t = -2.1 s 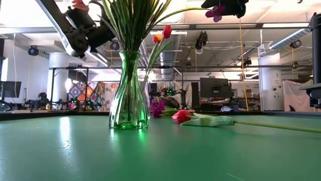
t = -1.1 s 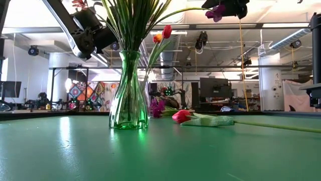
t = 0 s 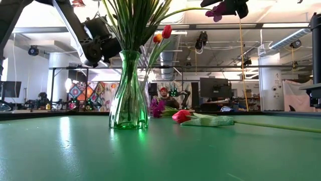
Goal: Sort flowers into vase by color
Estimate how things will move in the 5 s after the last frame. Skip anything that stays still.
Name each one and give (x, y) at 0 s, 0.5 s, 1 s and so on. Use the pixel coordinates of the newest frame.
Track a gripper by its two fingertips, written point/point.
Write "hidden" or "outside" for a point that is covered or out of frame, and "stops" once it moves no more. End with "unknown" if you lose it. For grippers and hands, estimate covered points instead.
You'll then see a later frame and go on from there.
yellow and red tulip: (150, 18) (157, 25) (162, 33) (167, 42) (170, 68) (171, 79) (171, 79) (171, 79) (171, 79) (171, 76) (175, 65)
robot's left gripper: (155, 28)/(155, 28) (157, 32)/(157, 32) (157, 32)/(157, 32) (157, 33)/(157, 31) (156, 32)/(156, 32) (155, 25)/(155, 24) (155, 25)/(155, 24) (156, 27)/(155, 25) (156, 27)/(155, 25) (155, 28)/(154, 24) (151, 26)/(150, 18)
robot's right gripper: (201, 6)/(207, 15) (201, 6)/(207, 15) (201, 5)/(206, 15) (201, 5)/(206, 14) (201, 6)/(206, 15) (199, 14)/(205, 20) (192, 56)/(198, 57) (175, 83)/(180, 82) (172, 90)/(176, 89) (174, 88)/(174, 88) (178, 70)/(178, 70)

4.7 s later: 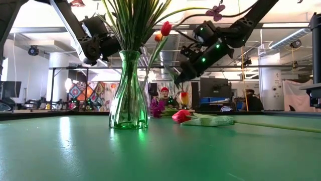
yellow and red tulip: (172, 74) (178, 59) (182, 55) (179, 47) (182, 40) (185, 31) (192, 24) (199, 17) (190, 14) (183, 14) (178, 15)
yellow and red tulip: (151, 62) (151, 62) (163, 61) (162, 60) (163, 59) stops
robot's left gripper: (154, 29)/(153, 22) (148, 25)/(147, 16) (145, 22)/(143, 11) (145, 5)/outside (138, 14)/(136, 5) (134, 13)/(132, 6) (133, 6)/outside outside (140, 16)/(141, 12) (147, 28)/(149, 27) (154, 32)/(156, 31)
robot's right gripper: (175, 82)/(175, 82) (181, 64)/(181, 64) (184, 63)/(184, 63) (181, 54)/(181, 54) (183, 47)/(183, 47) (189, 38)/(189, 38) (201, 24)/(201, 24) (205, 25)/(205, 25) (190, 28)/(190, 28) (183, 25)/(183, 25) (178, 27)/(178, 27)

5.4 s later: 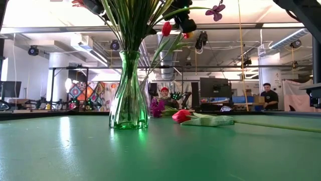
yellow and red tulip: (173, 15) (170, 15) (168, 16) (165, 17) (162, 20) (153, 13) (164, 56) (145, 75) stops
robot's left gripper: (154, 32)/(155, 32) (156, 29)/(157, 28) (157, 29)/(157, 29) (156, 30)/(156, 30) (151, 34)/(151, 34) (148, 20)/(148, 20) outside outside outside (114, 13)/(114, 13) (117, 40)/(117, 40)
robot's right gripper: (178, 28)/(178, 27) (174, 27)/(174, 27) (174, 26)/(174, 26) (172, 25)/(171, 22) (174, 22)/(172, 15) (174, 6)/outside outside outside outside outside outside

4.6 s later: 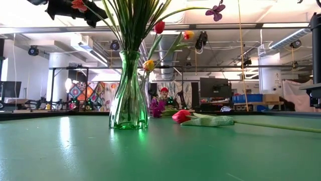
yellow and red tulip: (144, 75) (144, 75) (144, 75) (144, 75) (144, 75) (144, 75) (146, 75) (147, 73) (148, 66) (142, 53) (137, 35)
red tulip: (151, 54) (151, 54) (151, 54) (151, 54) (151, 54) (151, 54) (152, 56) (153, 57) (150, 58) (145, 57) (149, 59)
robot's left gripper: (112, 15)/(112, 15) (119, 49)/(119, 49) (128, 69)/(125, 72) (134, 80)/(131, 84) (144, 84)/(140, 88) (148, 90)/(144, 94) (151, 89)/(148, 92) (150, 90)/(150, 90) (145, 79)/(145, 79) (142, 65)/(142, 65) (145, 51)/(145, 51)

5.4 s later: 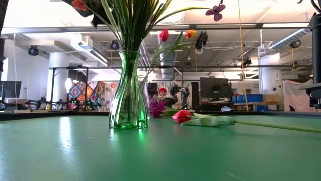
yellow and red tulip: (132, 21) (127, 8) (126, 10) (128, 22) (130, 31) (130, 33) (133, 36) (133, 35) (131, 36) (127, 37) (117, 36)
robot's left gripper: (143, 19)/(143, 19) outside (129, 1)/(129, 1) (133, 25)/(133, 25) (139, 37)/(139, 37) (140, 38)/(140, 38) (143, 48)/(142, 45) (142, 46)/(139, 40) (145, 50)/(139, 37) (145, 53)/(139, 36) (137, 59)/(134, 46)
robot's right gripper: outside (180, 0)/(184, 2) (182, 3)/(186, 6) (182, 4)/(186, 7) (181, 4)/(186, 7) (182, 4)/(186, 7) (182, 5)/(186, 8) (182, 8)/(186, 10) stops

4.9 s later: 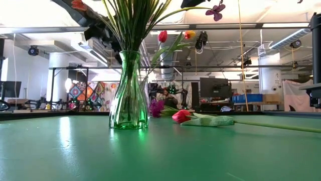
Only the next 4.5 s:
yellow and red tulip: (119, 36) (108, 35) (93, 83) (80, 112) (78, 116) (78, 116) (78, 116) (77, 116) (73, 117) (71, 116)
robot's left gripper: (139, 59)/(136, 45) (133, 57)/(132, 47) (131, 52)/(130, 44) (128, 49)/(128, 42) (108, 76)/(112, 68) (107, 95)/(117, 90) (95, 112)/(107, 111) (92, 116)/(104, 116) (91, 120)/(99, 121) (95, 119)/(95, 119)
robot's right gripper: (182, 8)/(186, 10) (182, 9)/(185, 11) (182, 10)/(185, 12) (183, 10)/(186, 12) (183, 11)/(186, 13) (180, 15)/(183, 16) stops

